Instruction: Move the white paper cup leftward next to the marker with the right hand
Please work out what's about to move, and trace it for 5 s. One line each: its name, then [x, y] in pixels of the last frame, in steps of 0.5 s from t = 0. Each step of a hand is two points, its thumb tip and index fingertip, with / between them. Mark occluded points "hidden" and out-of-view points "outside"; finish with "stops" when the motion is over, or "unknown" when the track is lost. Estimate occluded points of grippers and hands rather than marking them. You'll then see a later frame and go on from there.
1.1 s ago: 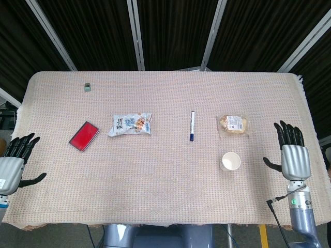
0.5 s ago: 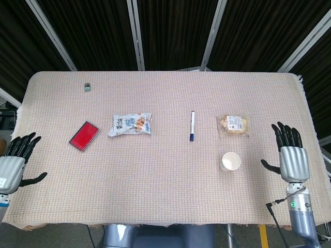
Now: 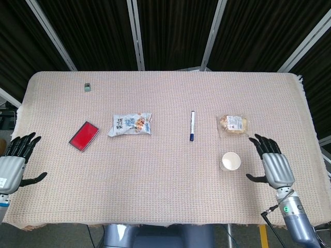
white paper cup: [230, 162] [230, 162] [230, 162] [229, 162] [229, 162] [227, 164] [220, 158] [222, 154] [225, 151] stops
right robot hand: [247, 175]/[249, 138] [239, 172]/[239, 143] [234, 174]/[232, 149] [230, 173]/[228, 151] [228, 170]/[228, 152] [226, 166]/[227, 156] [219, 160]/[220, 151] [223, 156]/[225, 148] [233, 159]/[237, 134] [225, 159]/[226, 140] [221, 157]/[222, 145]

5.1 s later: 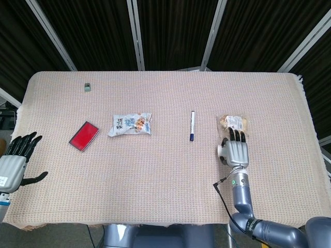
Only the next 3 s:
white paper cup: [228, 151] [214, 148] [205, 147] [209, 149] stops
right robot hand: [221, 157]/[222, 146] [207, 153]/[211, 141] [199, 151]/[204, 139] [206, 154]/[212, 141] [218, 153]/[228, 135] [233, 150]/[247, 123] [261, 164]/[270, 129]

